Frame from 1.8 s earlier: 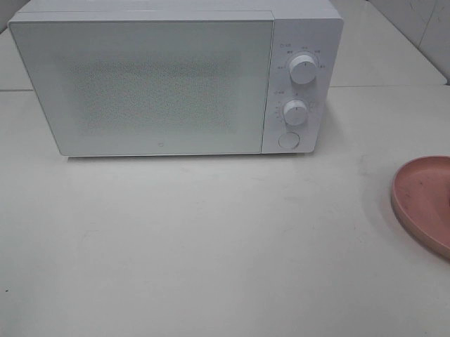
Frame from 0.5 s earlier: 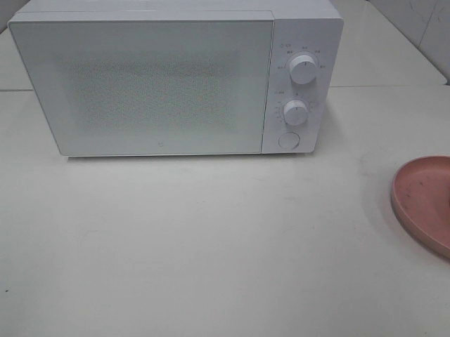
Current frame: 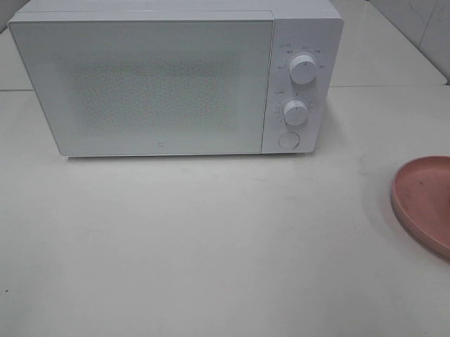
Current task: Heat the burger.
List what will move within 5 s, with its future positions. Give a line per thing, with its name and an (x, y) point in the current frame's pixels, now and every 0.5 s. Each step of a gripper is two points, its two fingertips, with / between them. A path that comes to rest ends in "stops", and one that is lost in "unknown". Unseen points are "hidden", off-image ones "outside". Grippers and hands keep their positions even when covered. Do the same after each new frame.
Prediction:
black robot gripper: outside outside outside outside (356, 138)/(358, 113) (332, 156)/(336, 130) (307, 173)/(314, 148) (306, 164)/(313, 156) (323, 150)/(326, 163) (327, 161)/(331, 173) (315, 164)/(318, 173)

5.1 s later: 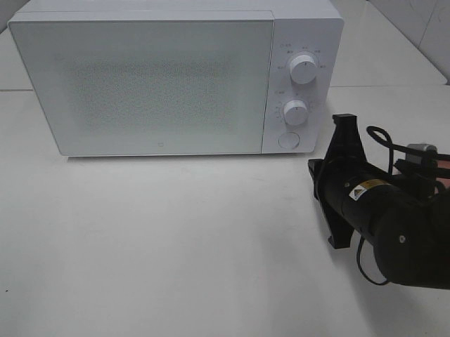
white microwave door: (150, 87) (150, 87) (150, 87) (150, 87) (150, 87) (143, 99) (131, 118) (118, 135) (103, 146) (87, 156) (87, 156)
black robot gripper: (312, 164)/(314, 172) (283, 154)/(285, 161) (286, 142)/(287, 147) (286, 141)/(287, 146) (287, 140)/(287, 145) stops

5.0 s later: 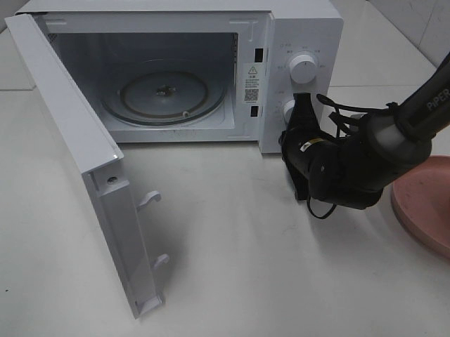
black robot gripper: (286, 138)/(287, 143) (291, 137)/(292, 144) (300, 154)/(301, 159) (341, 166)/(331, 175) (383, 177)/(360, 190) (425, 188)/(390, 206) (411, 202)/(381, 220) (401, 215)/(377, 231) (397, 223)/(376, 238) (410, 222)/(396, 232) (424, 217)/(418, 222)

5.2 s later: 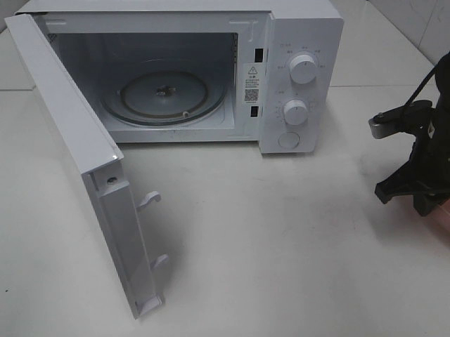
pink plate: (449, 196) (449, 189) (449, 186) (449, 187) (449, 193) (449, 199) (449, 204) (422, 208) (379, 208) (329, 201) (299, 195)
burger: hidden hidden hidden hidden hidden hidden hidden (433, 174) (386, 169) (325, 153) (290, 144)
black robot gripper: (428, 209)/(423, 214) (430, 205)/(425, 210) (432, 203)/(426, 208) (435, 209)/(430, 215) (440, 223)/(436, 230) (445, 238)/(441, 246) (446, 252)/(443, 262) (424, 258)/(423, 269) (394, 256)/(394, 267) (358, 246)/(359, 257) (336, 236)/(338, 247)

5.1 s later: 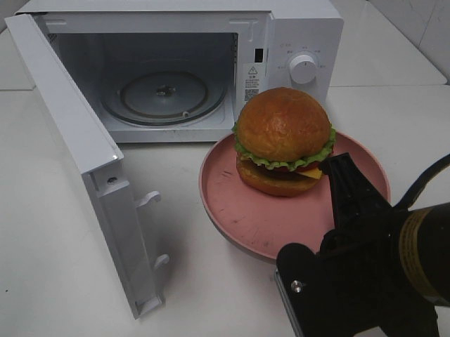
pink plate: (294, 194) (278, 161) (270, 163) (252, 159) (226, 144) (205, 135) (187, 128) (168, 121) (156, 117) (151, 113) (153, 101)
burger: (283, 142) (269, 112) (257, 118) (241, 116) (219, 103) (202, 95) (184, 91) (166, 87) (153, 85) (147, 82) (151, 70)
black robot gripper: (333, 234)/(335, 245) (321, 197)/(324, 207) (317, 194)/(320, 204) (301, 186)/(304, 196) (271, 166)/(274, 175) (246, 152)/(250, 161) (224, 144)/(227, 153) (202, 137)/(205, 145) (186, 131)/(189, 139) (178, 126)/(181, 134) (177, 114)/(179, 122)

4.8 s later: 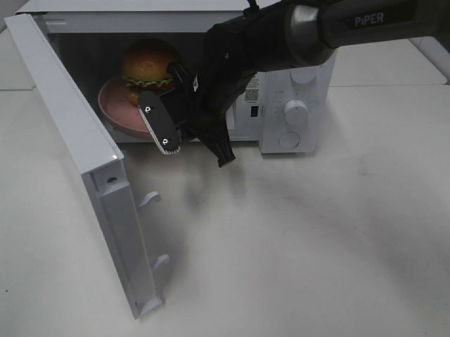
pink plate: (155, 105) (151, 95) (157, 90) stops
burger: (153, 74) (148, 65) (154, 62) stops
black robot gripper: (180, 118)/(183, 126) (172, 109)/(174, 117) (176, 105)/(178, 112) (174, 100)/(178, 117) (179, 101)/(185, 131) (191, 110)/(199, 149) (218, 122)/(226, 163) (256, 136)/(261, 179) (305, 154)/(299, 196) (388, 187)/(371, 222) (449, 221)/(435, 256)

